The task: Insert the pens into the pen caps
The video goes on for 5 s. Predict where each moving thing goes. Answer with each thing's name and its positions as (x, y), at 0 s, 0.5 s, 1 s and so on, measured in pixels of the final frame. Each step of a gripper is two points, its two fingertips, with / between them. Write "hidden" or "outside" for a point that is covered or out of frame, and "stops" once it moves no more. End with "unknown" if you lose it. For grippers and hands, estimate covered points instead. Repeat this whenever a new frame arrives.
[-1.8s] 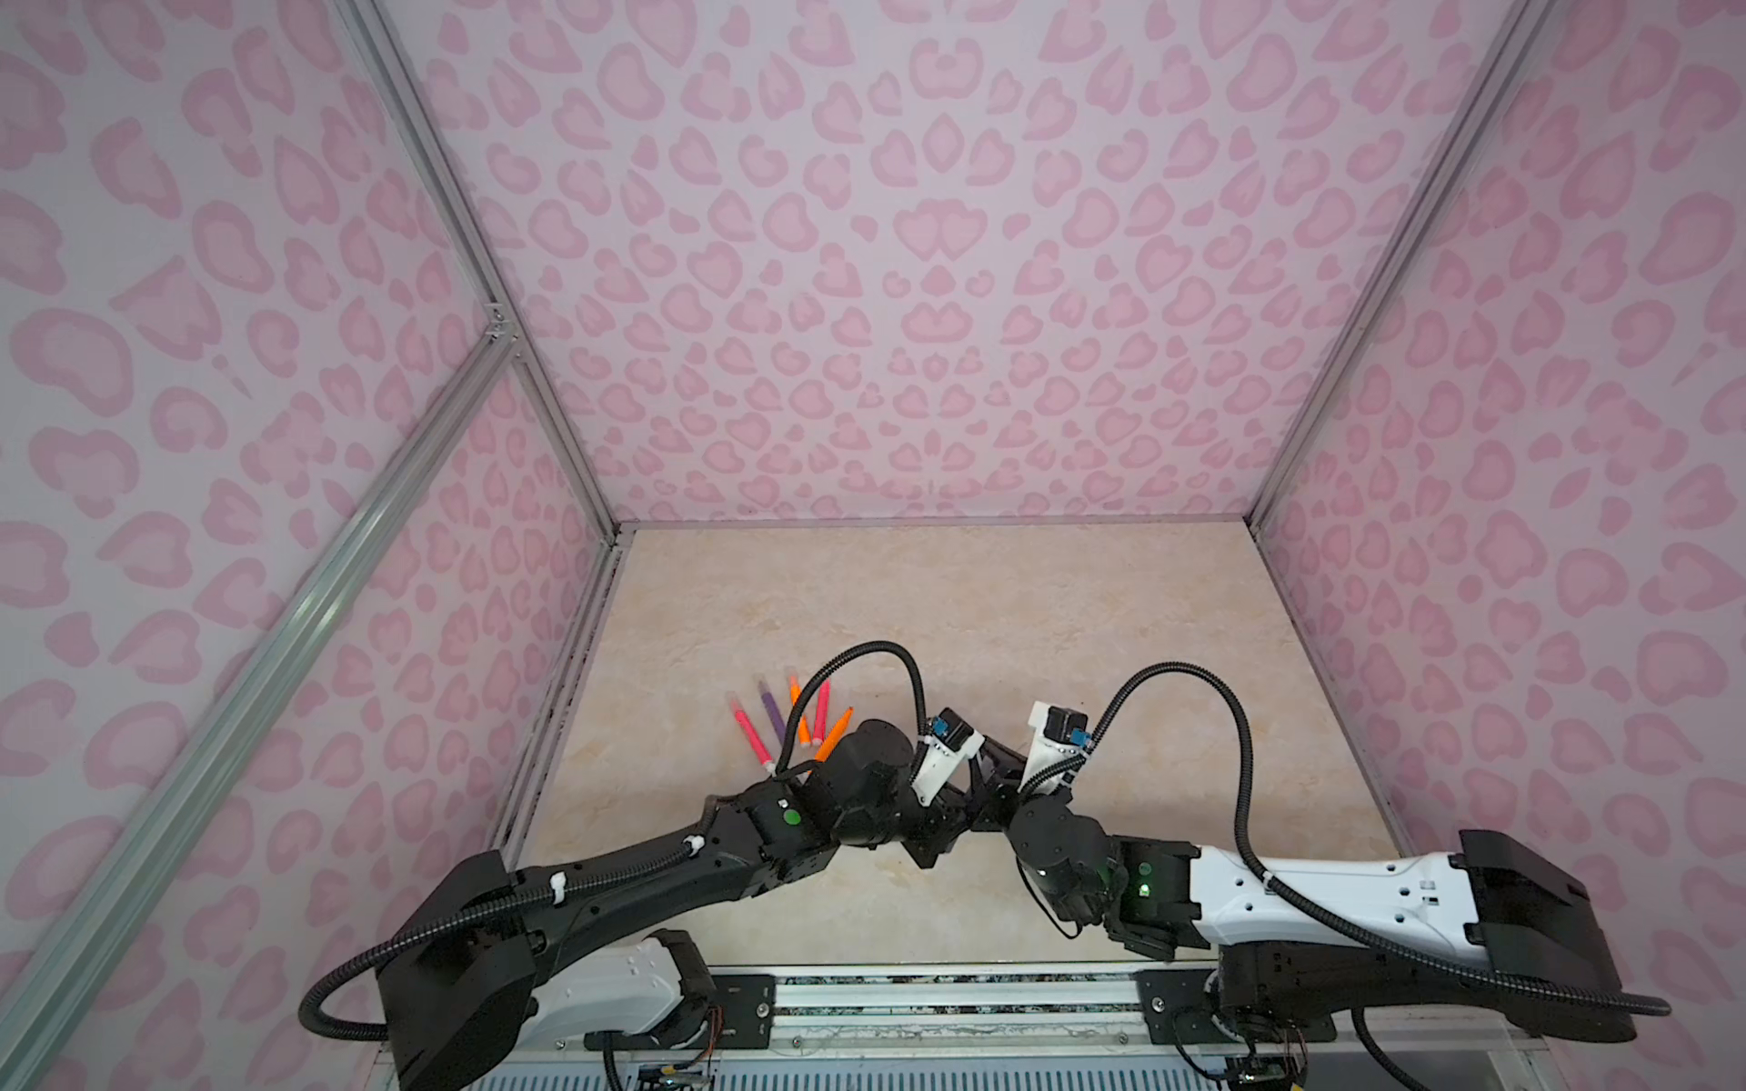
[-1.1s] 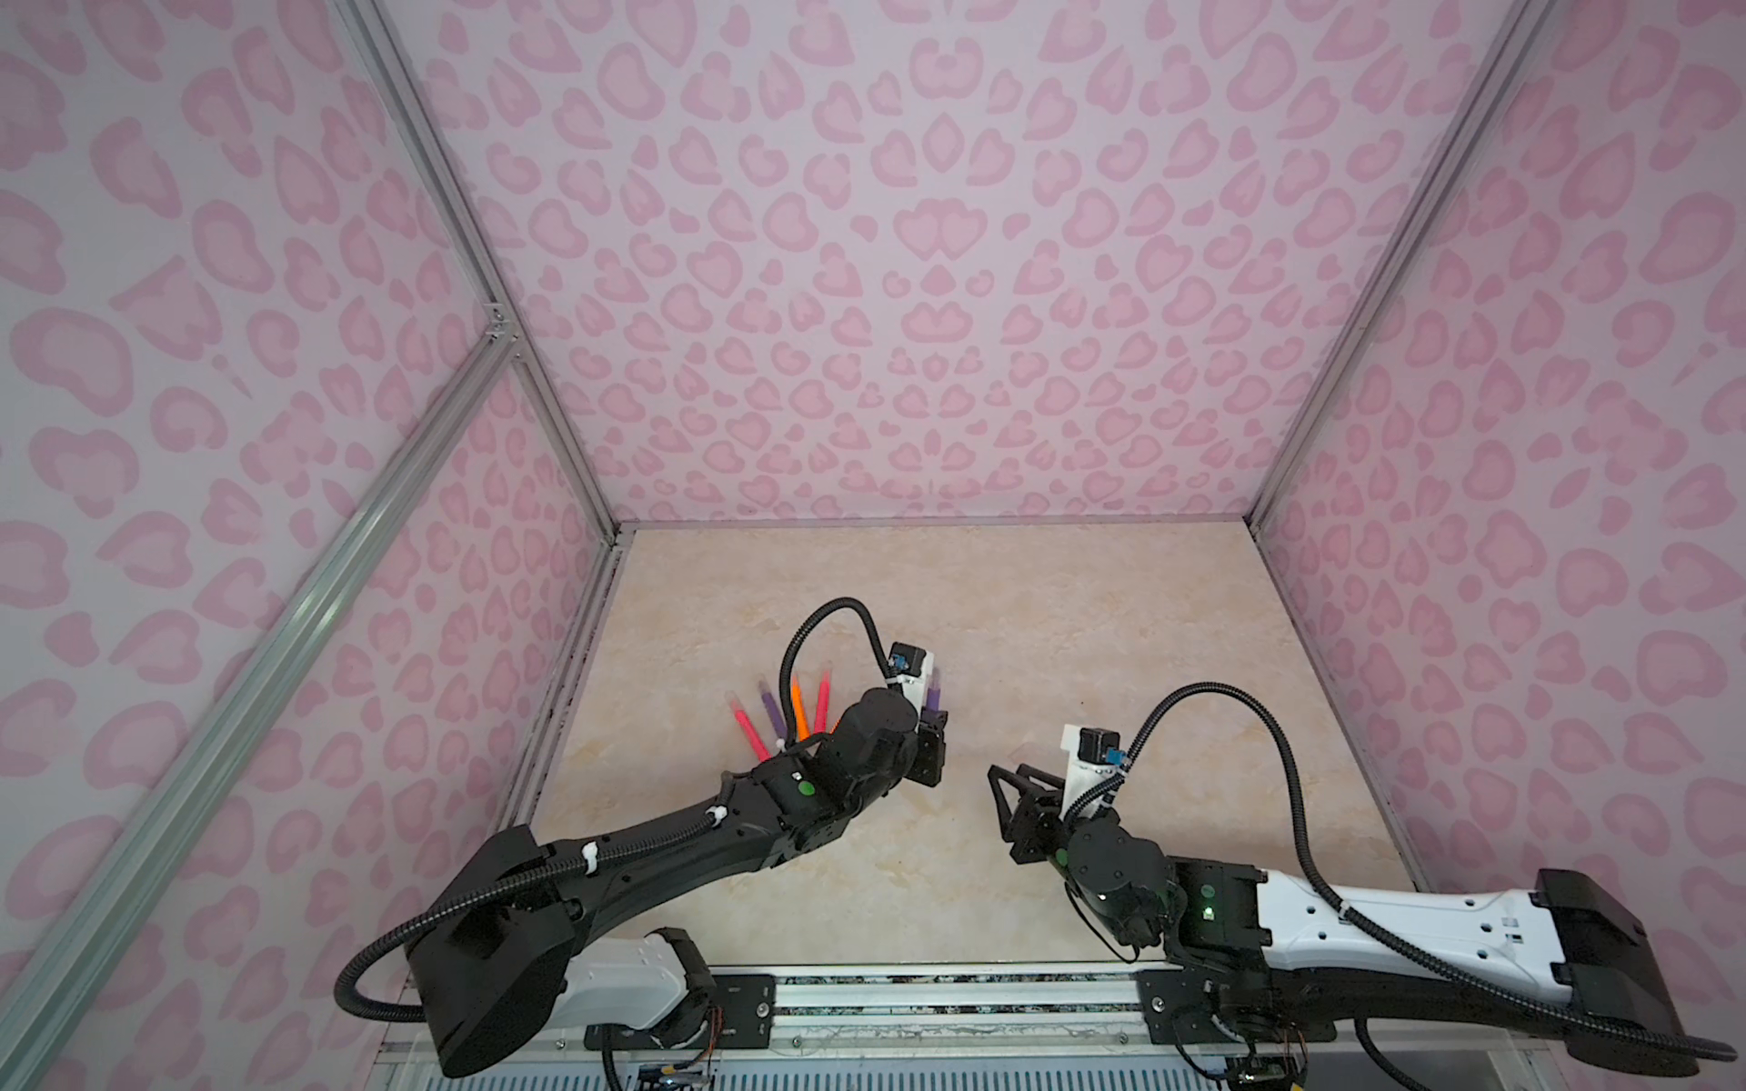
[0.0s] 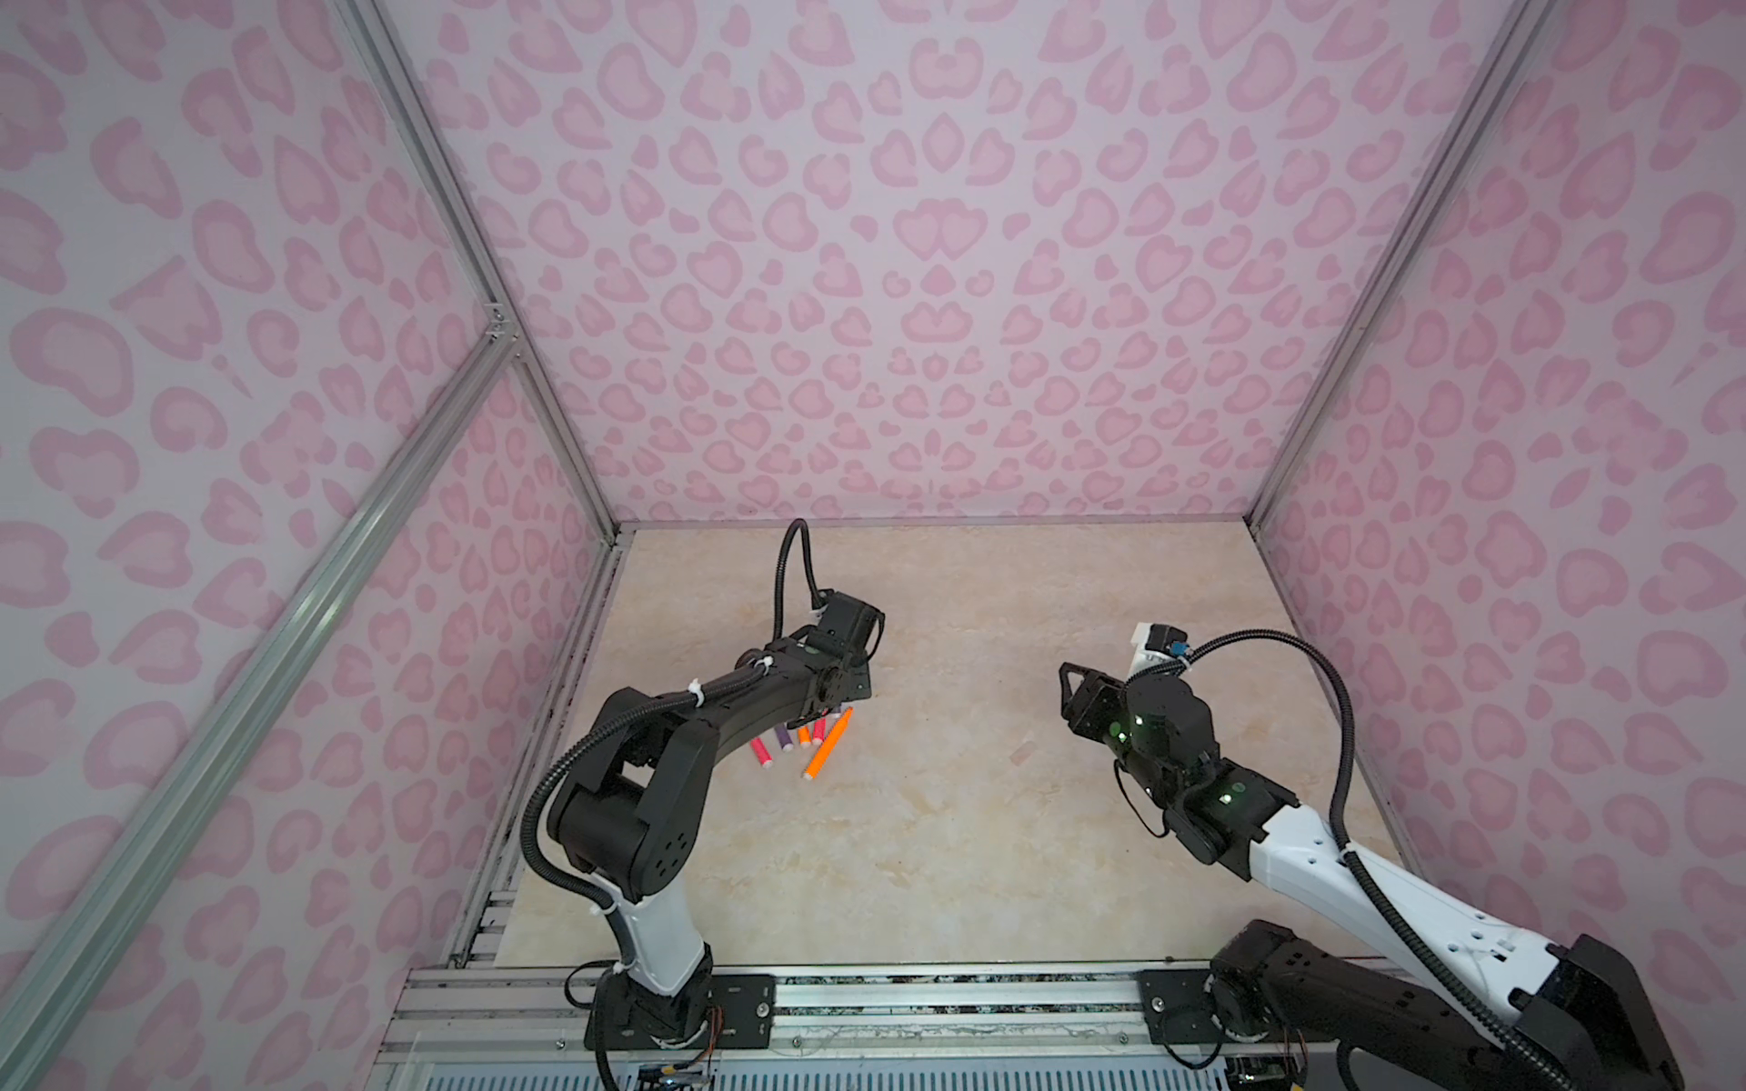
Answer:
orange pen: (829, 742) (829, 744) (829, 746) (829, 747) (841, 758) (852, 764) (861, 765) stops
robot's left gripper: (833, 677)/(841, 676) (833, 688)/(841, 688) (833, 695)/(848, 695) (829, 715)/(853, 714) (841, 752)/(865, 753) (858, 754)/(880, 756) (876, 754)/(896, 756) (872, 766)/(894, 770) (871, 764)/(889, 768) (862, 766)/(877, 770) (871, 766)/(871, 766)
robot's right gripper: (1063, 666)/(1093, 678) (1071, 670)/(1101, 681) (1090, 666)/(1121, 679) (1092, 663)/(1125, 676) (1117, 659)/(1153, 675) (1111, 664)/(1145, 679) (1122, 663)/(1156, 679) (1123, 666)/(1159, 682) (1126, 666)/(1162, 683) stops

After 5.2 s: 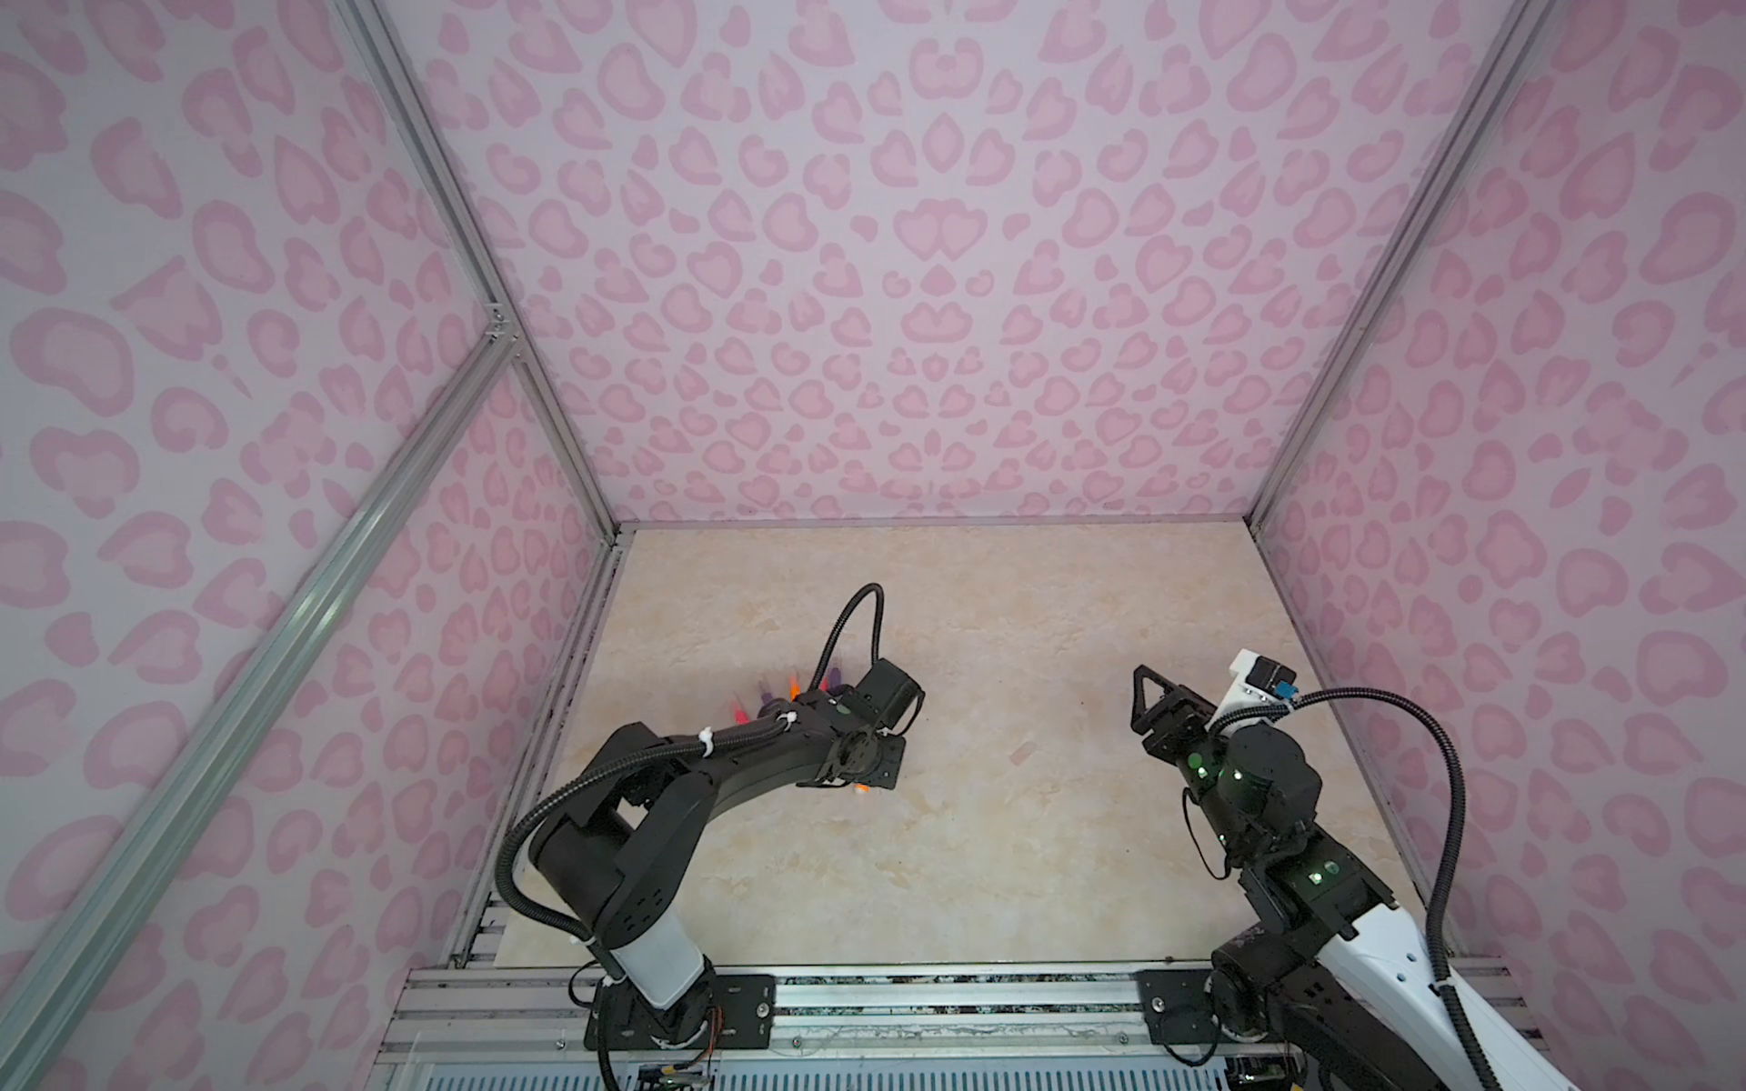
orange pen: (873, 764) (911, 690) (958, 709) (956, 705) (956, 702) (959, 709) (962, 716) (949, 709) (930, 699) (912, 689) (915, 690)
robot's left gripper: (871, 761)/(875, 762) (907, 706)/(913, 707) (954, 717)/(959, 719) (955, 718)/(960, 720) (947, 716)/(955, 720) (946, 724)/(955, 728) (958, 730)/(965, 735) (925, 707)/(932, 710) (902, 697)/(909, 699) stops
robot's right gripper: (1139, 669)/(1174, 688) (1074, 673)/(1106, 688) (940, 679)/(974, 685) (940, 669)/(958, 673) (941, 672)/(947, 674) (941, 686)/(947, 688) (947, 694)/(952, 696) (939, 666)/(973, 676) (1035, 666)/(1072, 684) (1037, 734)/(1070, 747) (1005, 738)/(1033, 747)

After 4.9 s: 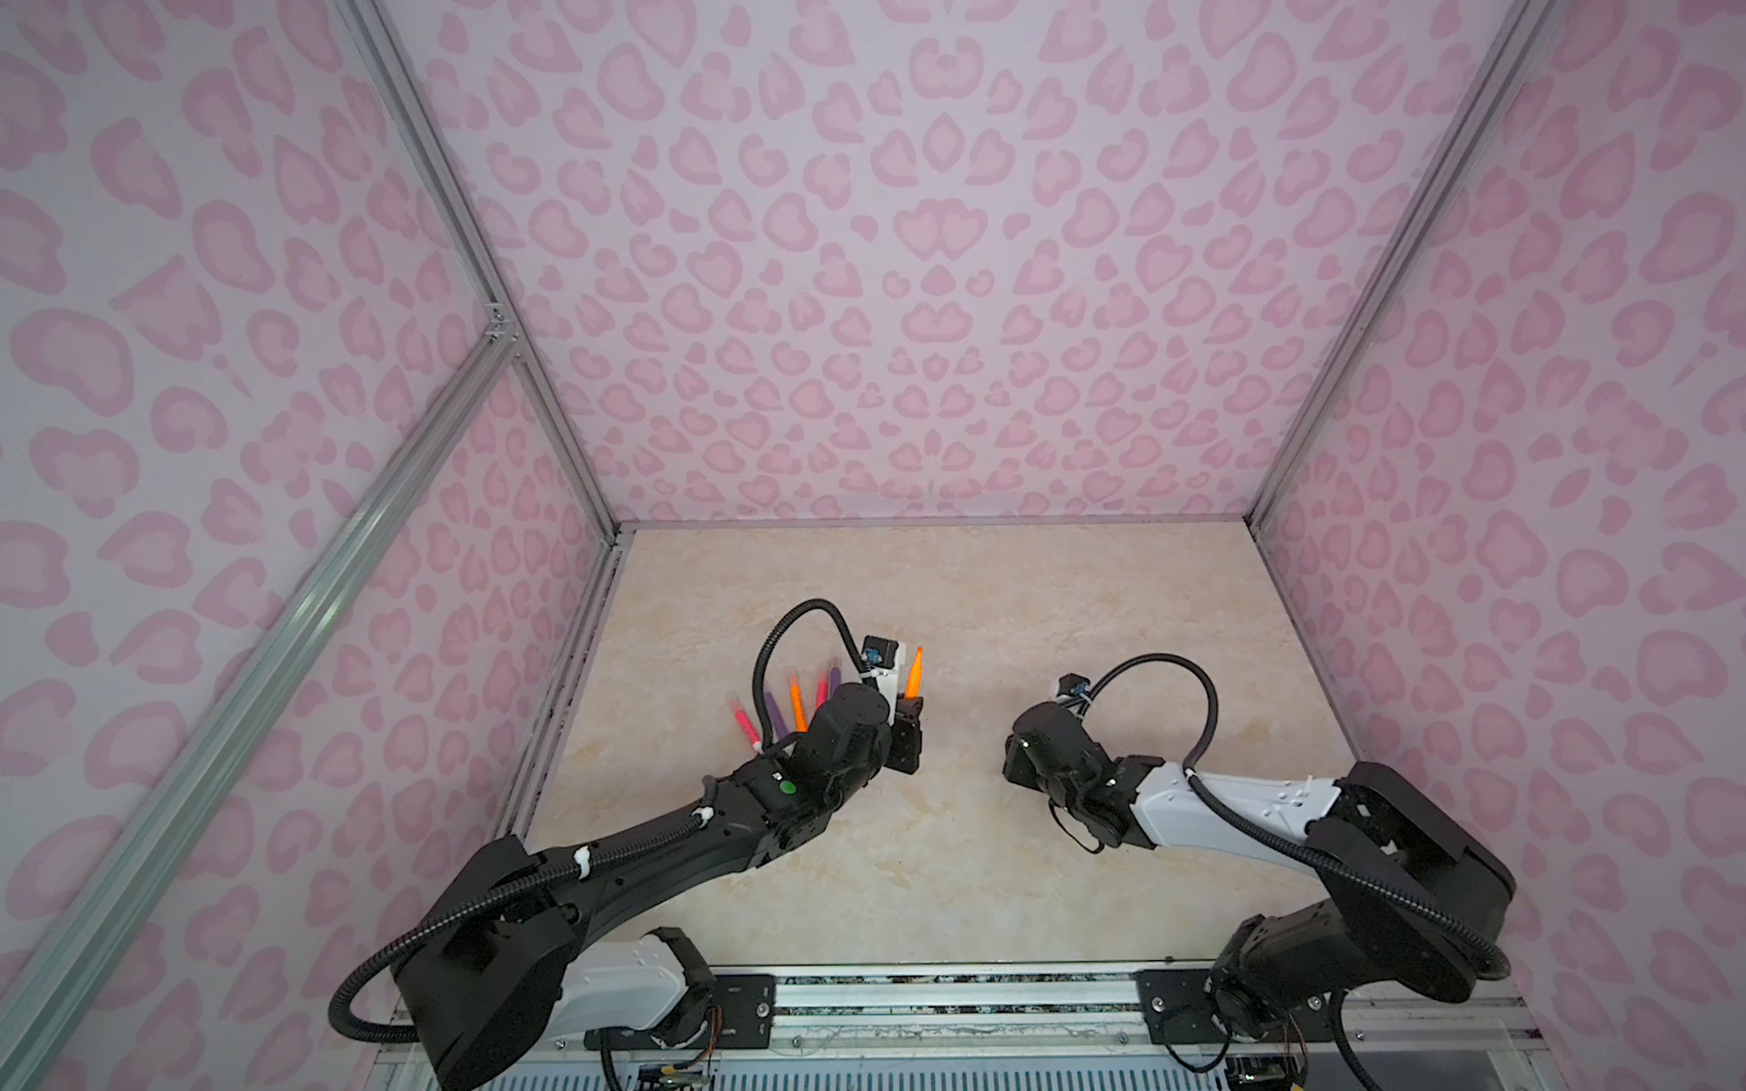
orange pen: (914, 690) (917, 690) (918, 692) (919, 693) (921, 694) (931, 699) (974, 719) (995, 734) (992, 732) stops
robot's left gripper: (912, 700)/(920, 702) (916, 700)/(924, 703) (917, 702)/(924, 704) (918, 701)/(926, 703) (920, 701)/(928, 703) (927, 708)/(934, 710) (974, 733)/(980, 737) (1004, 747)/(1009, 751) (993, 742)/(999, 746) stops
robot's right gripper: (1009, 741)/(1038, 751) (1000, 743)/(1026, 750) (1003, 738)/(1026, 742) (1010, 744)/(1029, 747) (1016, 745)/(1025, 746) (1035, 667)/(1043, 670) (1054, 642)/(1060, 645) (1021, 644)/(1027, 646) (1007, 650)/(1014, 652) stops

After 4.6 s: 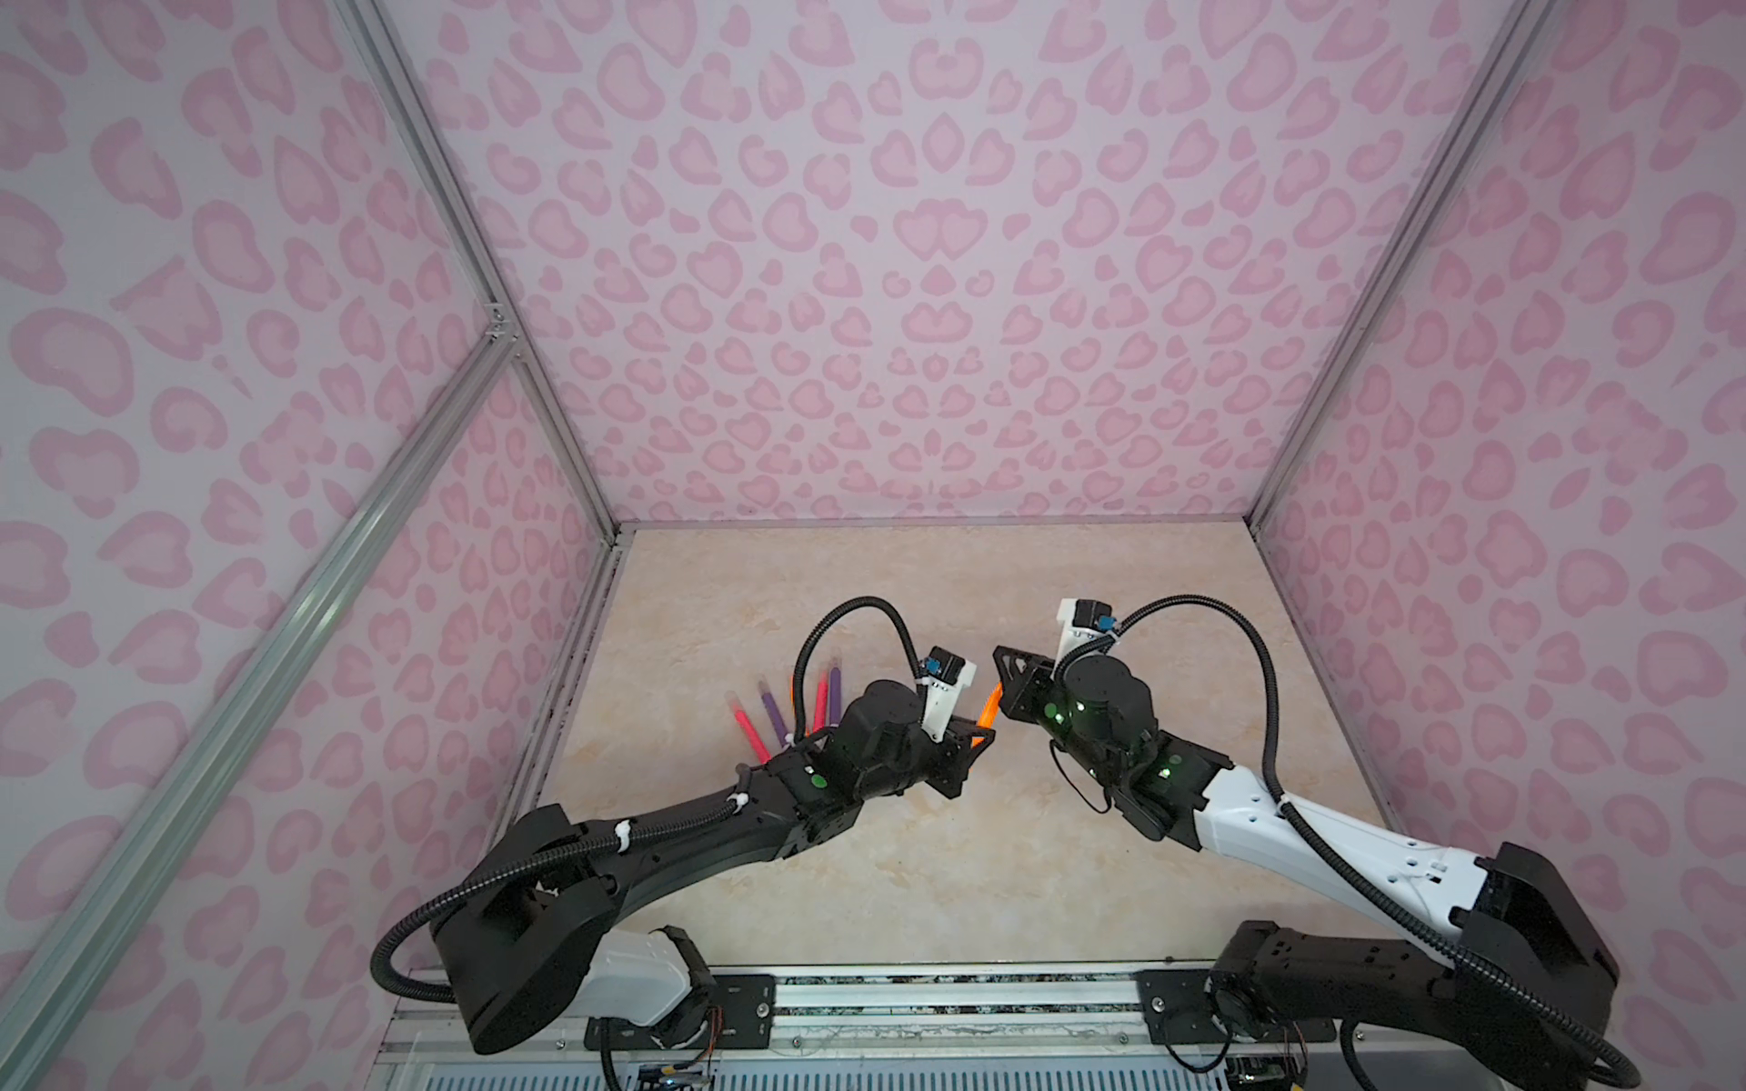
orange pen: (985, 723) (985, 723) (985, 723) (984, 723) (979, 726) (979, 726) (977, 717) (966, 720) (952, 733) (951, 725) (975, 727)
robot's right gripper: (998, 651)/(1004, 653) (998, 651)/(1004, 653) (1000, 650)/(1007, 651) (996, 652)/(1003, 654) (990, 655)/(996, 656) (997, 651)/(1004, 652) (988, 657)/(994, 658) (975, 665)/(981, 666) (961, 671)/(966, 671) (960, 681)/(982, 683) (1015, 651)/(1049, 658)

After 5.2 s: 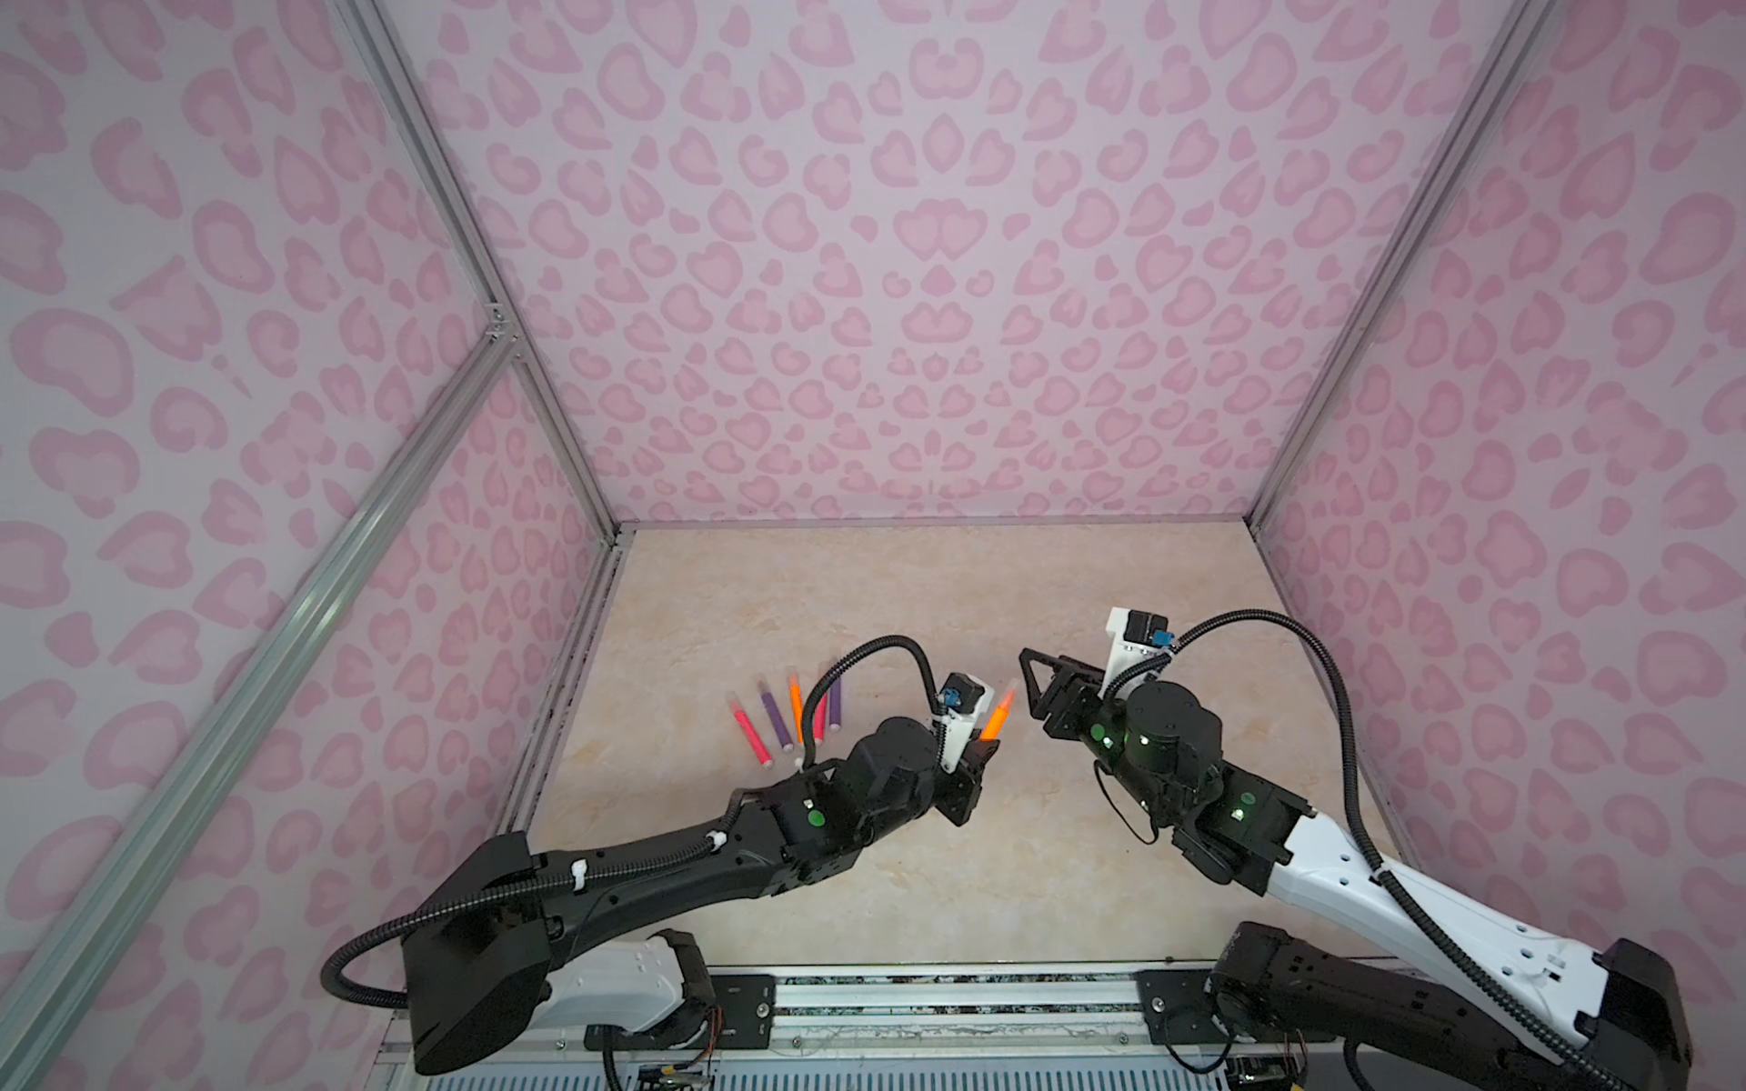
orange pen: (990, 734) (988, 738) (985, 739) (976, 739) (966, 747) (957, 760) (950, 777) (950, 744) hidden (887, 726) (887, 726)
translucent pen cap: (1009, 693) (1007, 702) (1002, 704) (992, 704) hidden hidden (969, 746) (965, 706) hidden hidden hidden
robot's left gripper: (988, 736)/(995, 742) (987, 737)/(994, 743) (983, 734)/(991, 739) (973, 732)/(981, 738) (967, 743)/(974, 748) (946, 758)/(953, 763) (952, 772)/(958, 778) (964, 772)/(970, 778) (930, 706)/(938, 708) (894, 718)/(901, 719) (887, 728)/(894, 728)
robot's right gripper: (1024, 652)/(1056, 659) (1007, 657)/(1031, 660) (996, 666)/(1012, 668) (981, 670)/(987, 670) (975, 685)/(981, 685) (952, 708)/(959, 708) (957, 718)/(963, 718) (968, 715)/(974, 716) (1047, 683)/(1084, 692) (1124, 642)/(1162, 664) (1134, 644)/(1172, 665)

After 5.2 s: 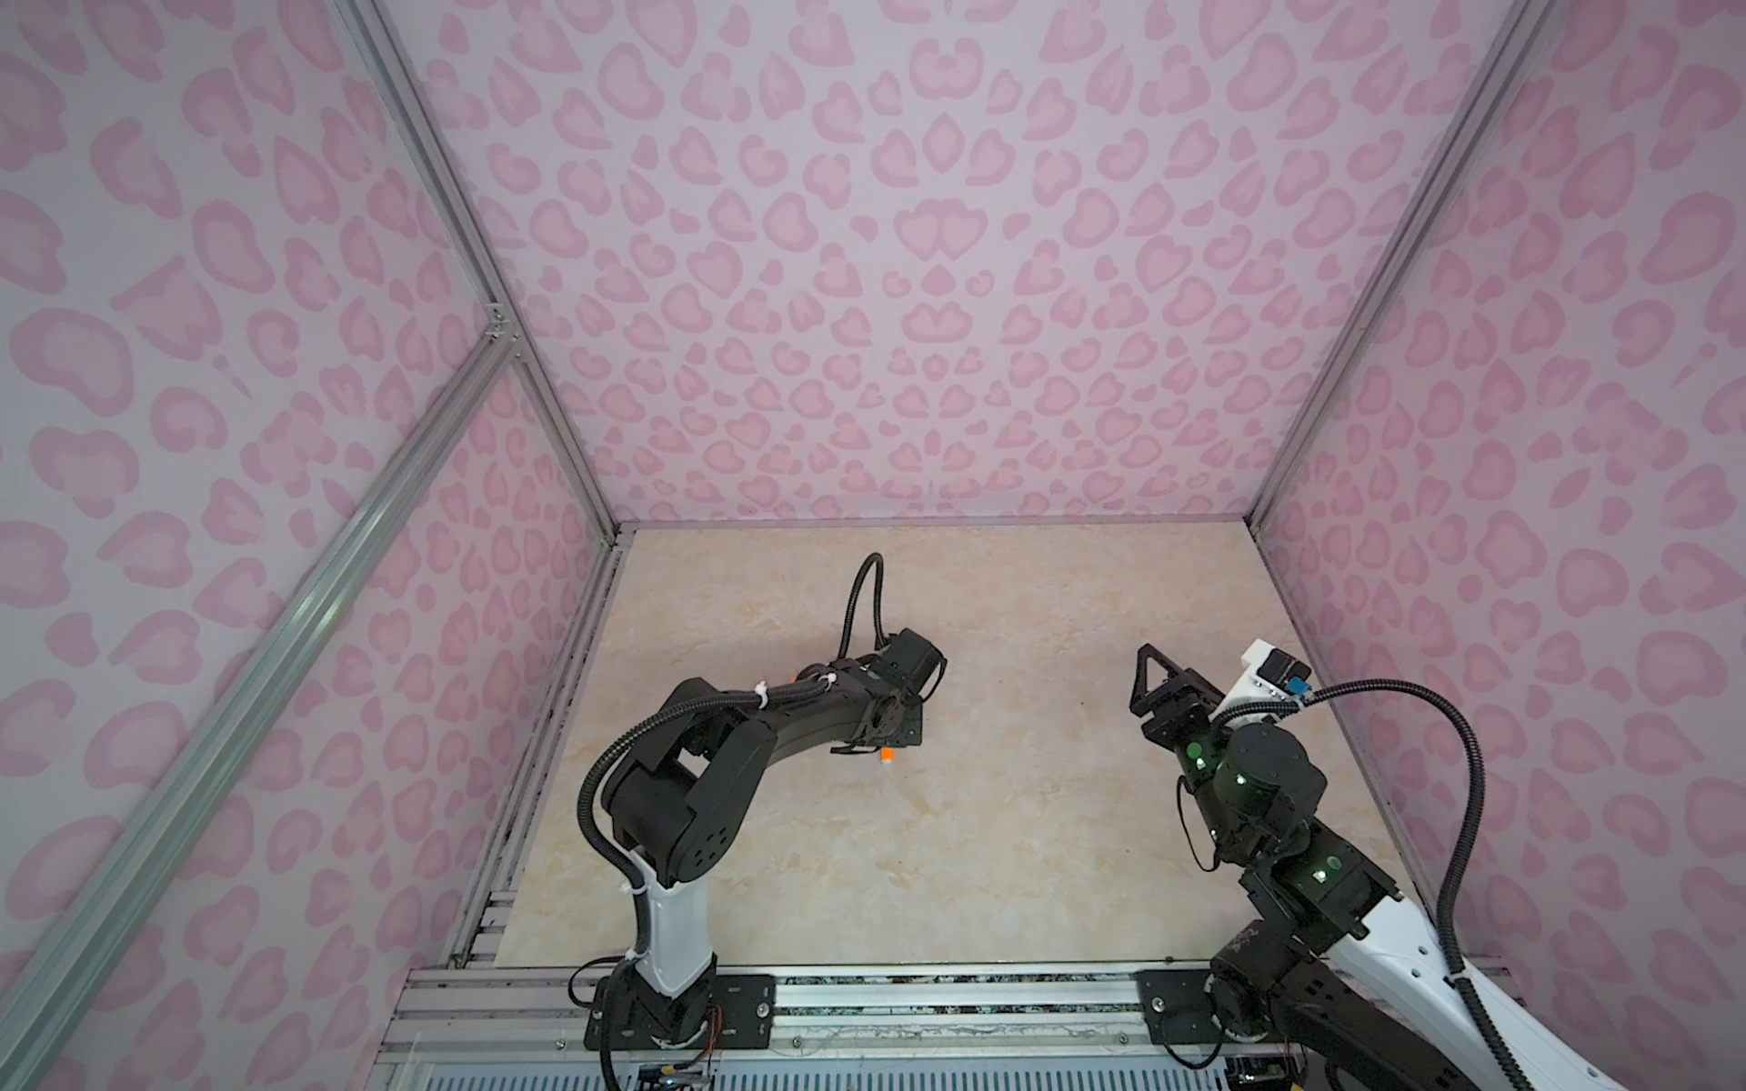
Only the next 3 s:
robot's left gripper: (883, 727)/(895, 727) (880, 721)/(899, 722) (804, 688)/(837, 687) (666, 699)/(698, 685) (643, 707)/(672, 694) (671, 670)/(723, 663) (665, 672)/(730, 663)
robot's right gripper: (1144, 648)/(1182, 670) (1184, 689)/(1219, 714) (1129, 636)/(1178, 656) (1221, 675)/(1295, 709) (1217, 704)/(1289, 736) (1174, 650)/(1245, 665) (1145, 664)/(1214, 670)

